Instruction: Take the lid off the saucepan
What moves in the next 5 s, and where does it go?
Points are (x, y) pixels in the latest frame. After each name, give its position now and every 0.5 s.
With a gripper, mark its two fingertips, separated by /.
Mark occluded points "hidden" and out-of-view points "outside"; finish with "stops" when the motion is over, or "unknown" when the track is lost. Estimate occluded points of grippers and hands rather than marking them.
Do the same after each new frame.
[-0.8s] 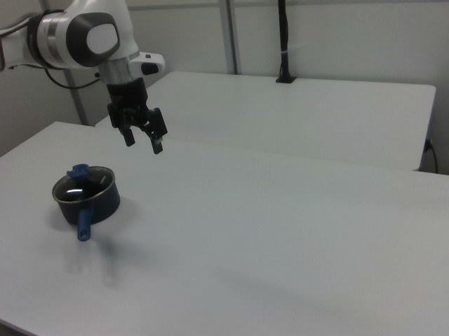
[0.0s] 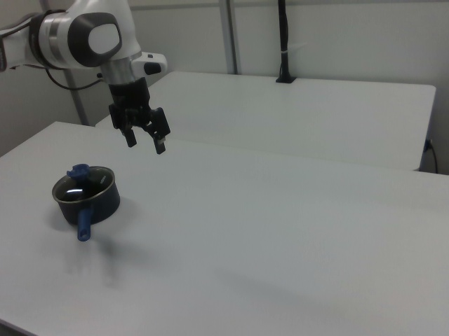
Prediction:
glass lid with blue knob: (83, 183) (83, 183) (83, 183) (83, 183) (83, 182) (82, 179) (99, 185) (135, 204) (170, 222) (187, 232) (188, 233)
gripper: (161, 152)/(135, 146) (159, 153)/(133, 147) (133, 151)/(105, 147) (97, 161)/(70, 159) (90, 174)/(67, 169) (88, 174)/(73, 171) (97, 160)/(81, 157) (157, 175)/(140, 172) (191, 218)/(174, 215) (197, 221)/(172, 216) (179, 180)/(152, 177)

